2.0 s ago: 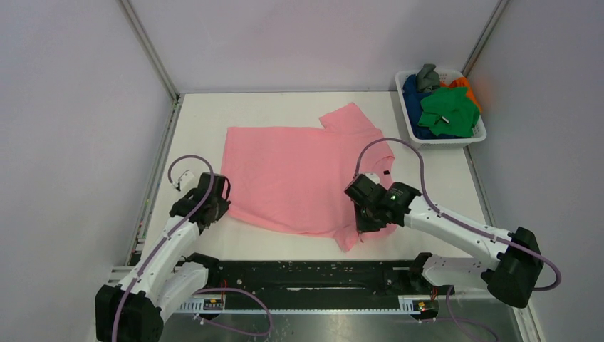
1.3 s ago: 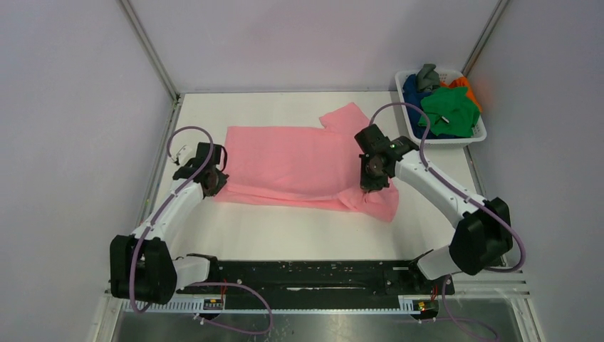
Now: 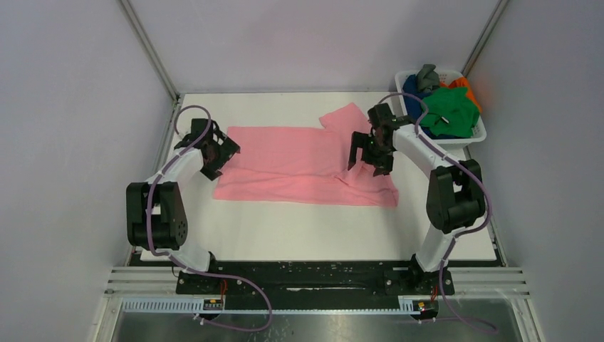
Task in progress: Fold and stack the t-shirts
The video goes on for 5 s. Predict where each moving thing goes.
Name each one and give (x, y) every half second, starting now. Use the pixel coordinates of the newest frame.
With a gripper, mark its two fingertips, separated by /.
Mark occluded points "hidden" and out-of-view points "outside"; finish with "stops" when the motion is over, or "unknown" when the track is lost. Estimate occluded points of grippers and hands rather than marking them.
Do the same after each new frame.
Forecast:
pink t-shirt: (310, 162) (310, 162) (310, 162) (310, 162) (314, 179) (320, 200) (323, 210) stops
robot's left gripper: (223, 171)/(239, 152) (233, 184)/(249, 166) (233, 183)/(250, 165) (242, 172)/(259, 155) (248, 193)/(265, 177) (251, 224)/(266, 208) (244, 232)/(262, 215) (220, 182)/(241, 164) (229, 170)/(244, 161) (233, 174)/(240, 170) (238, 175)/(238, 175)
robot's right gripper: (348, 167)/(372, 172) (332, 176)/(355, 180) (317, 138)/(338, 144) (331, 166)/(353, 172) (340, 188)/(362, 195) (351, 214)/(372, 221) (356, 221)/(378, 228) (352, 181)/(376, 187) (354, 181)/(378, 187) (355, 179)/(379, 185) (353, 147)/(377, 153)

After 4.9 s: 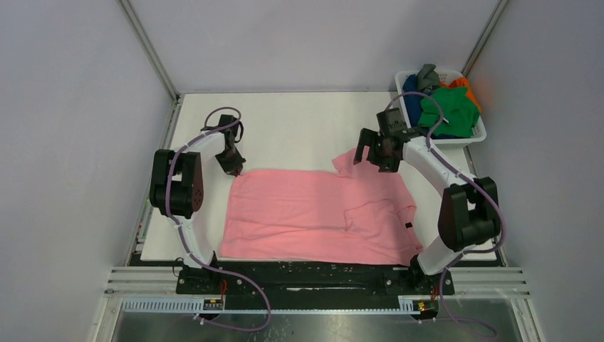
pink t-shirt: (323, 210) (323, 210) (323, 210) (323, 210) (323, 212) (323, 214) (322, 221) (322, 230) stops
robot's left gripper: (238, 174)/(238, 174) (241, 176)/(241, 176) (241, 175)/(241, 175) (240, 174)/(240, 174) (240, 174)/(240, 174) (241, 173)/(241, 173) (238, 184)/(238, 184) (228, 197)/(228, 197) (218, 207)/(224, 202) (219, 207)/(238, 188) (224, 207)/(245, 190)
robot's right gripper: (355, 161)/(379, 167) (346, 136)/(369, 141) (346, 136)/(368, 141) (352, 147)/(368, 150) (360, 151)/(360, 151) (367, 160)/(367, 160) (369, 188)/(369, 188) (382, 208)/(382, 208) (376, 236)/(388, 234) (355, 229)/(380, 227) (339, 232)/(362, 230)

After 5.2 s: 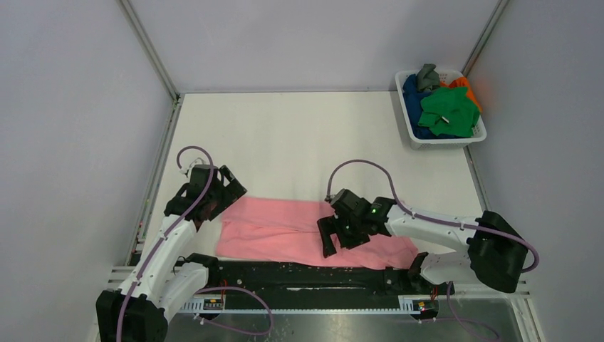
pink t-shirt: (316, 232) (317, 232) (316, 220) (310, 197) (309, 197) (309, 196) (317, 189) (326, 179) (330, 177) stops
robot's left gripper: (224, 207)/(244, 190) (233, 205)/(253, 190) (251, 214)/(272, 201) (267, 213)/(287, 199) (279, 229)/(301, 220) (270, 236)/(293, 232) (288, 233)/(310, 230) (309, 229)/(331, 226) (309, 221)/(331, 220) (265, 237)/(286, 234) (280, 237)/(285, 236)
robot's right gripper: (323, 255)/(345, 246) (336, 243)/(361, 241) (344, 201)/(367, 209) (330, 152)/(352, 156) (327, 147)/(349, 149) (309, 185)/(332, 184) (311, 178)/(333, 180) (323, 146)/(344, 149) (335, 146)/(358, 147) (332, 236)/(355, 230) (327, 256)/(341, 250)

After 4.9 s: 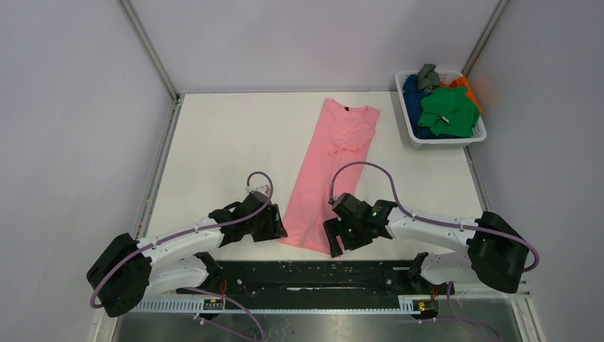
pink t-shirt: (330, 177) (331, 178) (330, 181) (332, 176) (334, 166) (335, 161) (335, 158) (335, 157) (335, 156) (335, 156) (332, 167)
robot's left gripper: (276, 237)/(286, 235) (282, 242)/(282, 242) (281, 251)/(281, 251) (295, 233)/(295, 233) (308, 193)/(308, 193) (313, 160)/(313, 160) (311, 151)/(313, 151) (289, 159)/(310, 151) (287, 198)/(303, 193) (295, 195)/(303, 193) (300, 196)/(300, 196)
robot's right gripper: (329, 255)/(348, 247) (328, 256)/(332, 254) (332, 266)/(332, 266) (333, 251)/(334, 251) (344, 212)/(345, 212) (350, 184)/(350, 184) (350, 171)/(352, 171) (346, 169)/(368, 174) (344, 207)/(357, 210) (343, 203)/(353, 206) (347, 207)/(349, 207)

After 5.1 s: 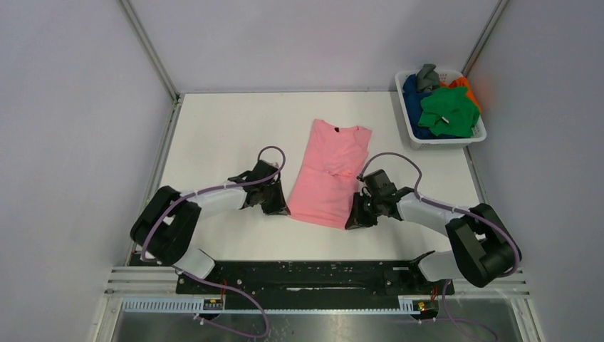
pink t-shirt: (330, 174) (321, 200) (320, 197) (321, 193) (321, 187) (320, 180) (320, 180) (320, 179) (308, 177) (270, 162) (243, 150)
robot's left gripper: (289, 212)/(289, 212) (272, 227)/(272, 227) (271, 210)/(271, 210) (282, 172)/(282, 172) (297, 152)/(297, 152) (298, 142)/(309, 138) (289, 155)/(305, 152) (301, 171)/(302, 171) (284, 167)/(284, 167) (248, 151)/(248, 151) (216, 137)/(216, 137)
robot's right gripper: (345, 226)/(346, 226) (336, 253)/(337, 253) (337, 242)/(338, 242) (345, 207)/(346, 207) (350, 189)/(351, 190) (345, 162)/(358, 175) (354, 166)/(370, 176) (364, 187)/(383, 193) (382, 188)/(406, 194) (394, 184)/(420, 193) (394, 175)/(418, 185)

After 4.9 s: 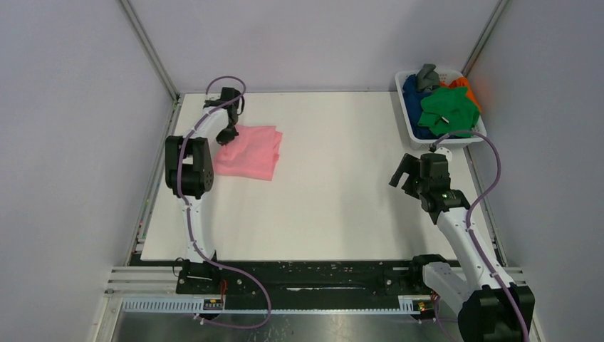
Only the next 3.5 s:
pink t-shirt: (247, 152) (229, 143) (224, 140) (221, 133) stops
robot's left gripper: (224, 143)/(224, 143) (203, 137)/(203, 137) (199, 137)/(199, 137) (196, 121)/(196, 121) (193, 125)/(193, 125) (181, 129)/(199, 114) (186, 135)/(207, 116) (237, 183)/(261, 175)
robot's right gripper: (394, 176)/(419, 186) (392, 175)/(416, 186) (391, 176)/(415, 186) (393, 173)/(417, 184) (392, 173)/(417, 183) (390, 173)/(414, 183) (388, 168)/(412, 177) (384, 184)/(407, 193)

